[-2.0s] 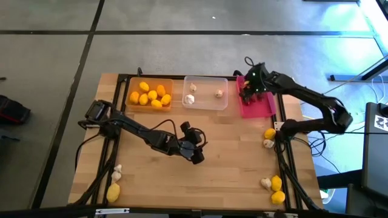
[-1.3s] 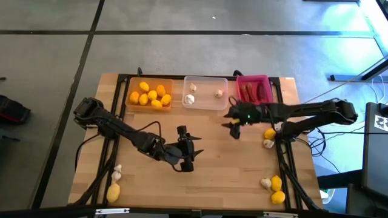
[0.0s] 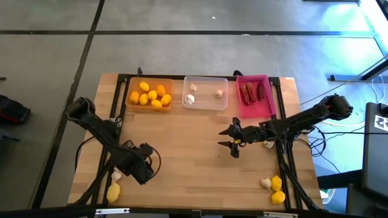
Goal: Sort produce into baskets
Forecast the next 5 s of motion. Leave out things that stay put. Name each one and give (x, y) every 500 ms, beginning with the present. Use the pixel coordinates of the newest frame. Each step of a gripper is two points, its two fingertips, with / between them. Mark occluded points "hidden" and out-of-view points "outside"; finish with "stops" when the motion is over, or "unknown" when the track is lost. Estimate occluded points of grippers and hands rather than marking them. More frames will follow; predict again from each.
small garlic bulb: (118, 168) hidden hidden hidden hidden hidden hidden (188, 142) (198, 132) (203, 130) (204, 129)
robot's left gripper: (139, 155)/(144, 163) (121, 166)/(127, 172) (117, 166)/(123, 172) (118, 167)/(122, 171) (119, 168)/(121, 170) (134, 163)/(136, 165) (164, 153)/(166, 155) (189, 140)/(191, 142) (196, 128)/(197, 131) (202, 127)/(203, 129) (203, 127)/(204, 129)
robot's right gripper: (218, 142)/(219, 134) (217, 142)/(218, 134) (218, 142)/(219, 134) (218, 142)/(219, 134) (217, 142)/(218, 134) (217, 142)/(218, 134) (217, 142)/(217, 134) (215, 144)/(215, 134) (211, 141)/(210, 130) (207, 140)/(207, 130) (206, 136)/(207, 129)

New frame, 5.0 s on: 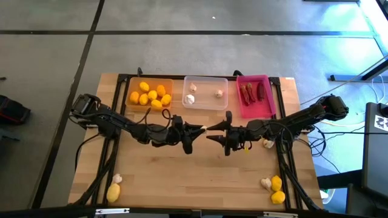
small garlic bulb: (204, 129) (204, 129) (204, 129) (204, 127) (206, 117) (211, 110) (216, 102) (220, 97) (220, 99) stops
robot's left gripper: (203, 127)/(204, 129) (203, 127)/(204, 129) (203, 127)/(204, 129) (203, 127)/(205, 133) (195, 131)/(198, 139) (193, 133)/(196, 140) (193, 129)/(197, 136) (193, 126)/(197, 133) stops
robot's right gripper: (206, 136)/(207, 129) (207, 135)/(207, 131) (207, 132)/(207, 132) (207, 132)/(207, 132) (209, 118)/(209, 118) (215, 99)/(215, 99) (220, 92)/(220, 92) (220, 97)/(220, 97) (221, 98)/(221, 98) (220, 100)/(221, 97) (217, 102)/(218, 98)

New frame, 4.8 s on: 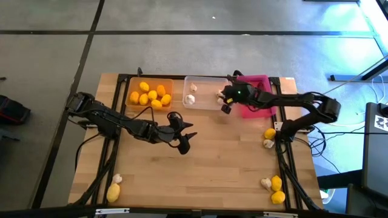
robot's left gripper: (193, 125)/(197, 133) (194, 124)/(197, 131) (199, 132)/(201, 141) (192, 142)/(194, 152) (181, 155)/(182, 165) (154, 168)/(157, 176) (129, 175)/(135, 181) (117, 175)/(123, 180) (113, 175)/(119, 180) (115, 177)/(118, 180) (119, 177)/(119, 178)
robot's right gripper: (219, 97)/(221, 93) (214, 121)/(214, 116) (217, 139)/(216, 135) (217, 140)/(216, 136) (219, 142)/(218, 138) stops

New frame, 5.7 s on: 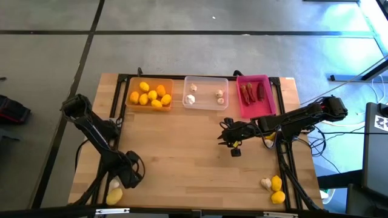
white garlic bulb: (114, 184) (114, 184) (114, 184) (114, 184) hidden hidden (124, 182) hidden hidden hidden hidden
robot's left gripper: (123, 172)/(128, 176) (125, 185)/(130, 189) (117, 191)/(121, 193) (123, 183)/(124, 184) (113, 189)/(113, 190) (113, 182)/(113, 182) (130, 172)/(130, 172) (135, 174)/(136, 175) (129, 178)/(132, 185) (123, 177)/(125, 185) (124, 180)/(126, 187)

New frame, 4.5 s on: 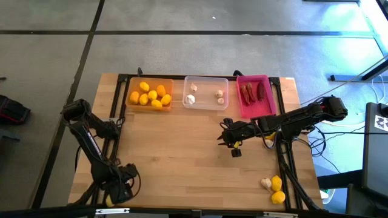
white garlic bulb: hidden hidden hidden hidden (168, 159) (190, 128) (189, 102) (191, 91) (192, 90) (194, 91) (196, 91)
robot's left gripper: (123, 177)/(125, 185) (124, 180)/(126, 187) (126, 179)/(128, 184) (139, 177)/(141, 181) (167, 158)/(169, 163) (190, 128)/(192, 132) (189, 101)/(192, 105) (192, 90)/(195, 93) (189, 91)/(193, 94) (189, 87)/(194, 92) (190, 90)/(194, 97)
robot's right gripper: (218, 144)/(217, 140) (218, 144)/(217, 140) (218, 144)/(217, 140) (219, 143)/(218, 139) (221, 143)/(221, 138) (221, 143)/(220, 138) (218, 133)/(218, 128) (214, 131)/(214, 127) (215, 135)/(215, 130) stops

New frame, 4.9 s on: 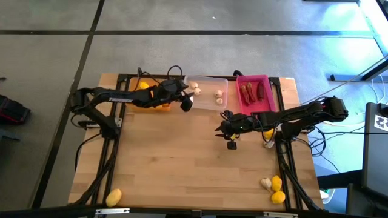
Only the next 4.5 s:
robot's left gripper: (189, 87)/(194, 94) (195, 111)/(197, 119) (193, 138)/(193, 148) (176, 159)/(177, 170) (141, 180)/(147, 186) (120, 192)/(128, 197) (115, 192)/(122, 199) (111, 193)/(118, 199) (110, 193)/(118, 200) (114, 192)/(121, 198)

